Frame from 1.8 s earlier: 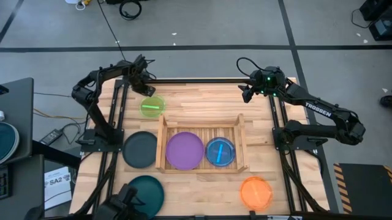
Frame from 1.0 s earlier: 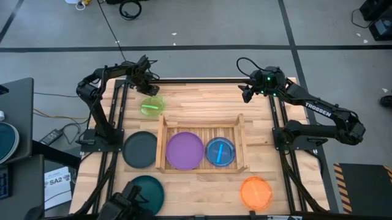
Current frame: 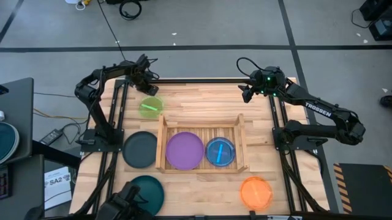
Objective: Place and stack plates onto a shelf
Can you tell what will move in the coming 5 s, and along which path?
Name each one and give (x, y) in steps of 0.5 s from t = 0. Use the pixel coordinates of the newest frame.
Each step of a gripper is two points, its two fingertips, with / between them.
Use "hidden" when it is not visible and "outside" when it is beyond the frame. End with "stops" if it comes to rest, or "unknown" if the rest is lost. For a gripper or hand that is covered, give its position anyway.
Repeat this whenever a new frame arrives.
translucent green plate: (151, 108) (151, 108) (151, 108) (151, 108) (152, 105) (159, 91) (176, 75) (195, 81) (198, 87) stops
robot's left gripper: (149, 93)/(153, 95) (145, 92)/(149, 94) (145, 95)/(148, 97) (145, 97)/(148, 99) (146, 97)/(146, 97) (150, 83)/(150, 83) (166, 67)/(166, 67) (183, 71)/(183, 71) (188, 76)/(188, 76) stops
robot's right gripper: (238, 86)/(243, 81) (238, 86)/(243, 81) (238, 86)/(243, 81) (238, 86)/(243, 81) (238, 86)/(243, 81) (238, 86)/(243, 81) (232, 80)/(237, 77) (220, 76)/(223, 74) (211, 86)/(214, 83) stops

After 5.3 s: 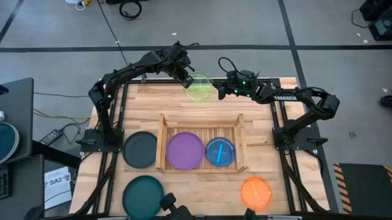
translucent green plate: (199, 87) (203, 83) (207, 78) (211, 74) (217, 75) (219, 85) (217, 102) (215, 125) (216, 142) (220, 151) (221, 152)
robot's left gripper: (188, 77)/(188, 77) (188, 76)/(189, 77) (187, 74)/(191, 78) (183, 79)/(187, 83) (183, 87)/(185, 93) (177, 93)/(178, 100) (178, 111)/(178, 117) stops
robot's right gripper: (212, 84)/(212, 84) (212, 84)/(212, 84) (216, 79)/(216, 79) (224, 70)/(224, 70) (227, 68)/(227, 68) (237, 77)/(237, 77) (233, 89)/(233, 89) (221, 112)/(221, 112) (217, 127)/(217, 127) (221, 134)/(221, 134) (222, 135)/(222, 135)

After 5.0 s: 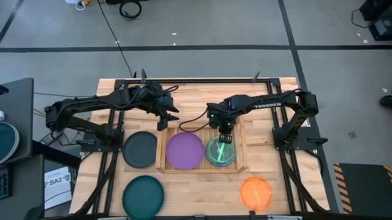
robot's left gripper: (179, 112)/(179, 119) (179, 112)/(179, 119) (179, 112)/(179, 119) (179, 112)/(179, 119) (179, 112)/(179, 119) (178, 111)/(178, 118) (161, 120)/(161, 127) (138, 149)/(138, 155) (130, 166)/(132, 172) (130, 173)/(133, 179) (133, 174)/(136, 180)

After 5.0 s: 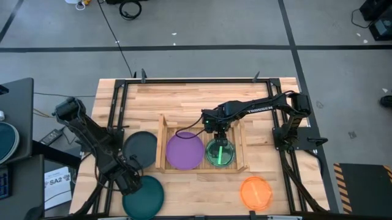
teal plate: (143, 197) (143, 197) (143, 197) (146, 198) (146, 209) (152, 210) (168, 189) (182, 161) (188, 144) (190, 145) (187, 149)
robot's left gripper: (133, 174)/(136, 180) (134, 176)/(138, 182) (134, 178)/(137, 182) (136, 181)/(136, 182) (140, 189)/(140, 190) (154, 191)/(154, 192) (172, 168)/(172, 169) (182, 138)/(182, 139) (185, 117)/(185, 117) (188, 125)/(188, 125) (185, 130)/(186, 130)
robot's right gripper: (217, 139)/(217, 131) (217, 139)/(217, 131) (217, 139)/(217, 131) (217, 139)/(217, 131) (217, 139)/(217, 131) (217, 139)/(217, 131) (217, 134)/(217, 126) (228, 118)/(228, 109) (239, 112)/(239, 102) (236, 114)/(236, 104) (235, 114)/(236, 105)

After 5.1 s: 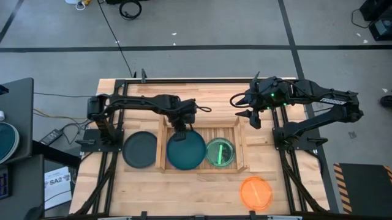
robot's right gripper: (236, 114)/(236, 105) (236, 115)/(236, 105) (236, 115)/(236, 105) (236, 115)/(236, 105) (242, 122)/(242, 113) (249, 129)/(250, 120) (255, 136)/(256, 127) (259, 147)/(260, 138) (263, 169)/(264, 161) (261, 182)/(261, 175) (259, 180)/(259, 172)

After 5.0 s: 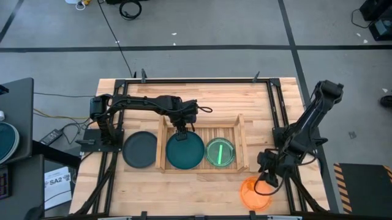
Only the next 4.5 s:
translucent orange plate: (256, 194) (256, 194) (256, 194) (258, 195) (258, 196) (251, 195) (242, 192) (235, 190) (234, 193) (233, 196)
robot's left gripper: (185, 126)/(186, 133) (186, 126)/(186, 133) (186, 126)/(187, 133) (187, 126)/(188, 133) (197, 129)/(198, 136) (207, 152)/(208, 159) (209, 159)/(209, 167) (208, 163)/(212, 169) (210, 168)/(214, 173) (211, 172)/(215, 178)
robot's right gripper: (259, 180)/(259, 172) (259, 182)/(260, 174) (260, 182)/(260, 176) (261, 180)/(261, 180) (261, 181)/(261, 181) (256, 182)/(256, 182) (248, 179)/(248, 179) (241, 175)/(242, 174) (237, 174)/(237, 174) (239, 183)/(239, 183)

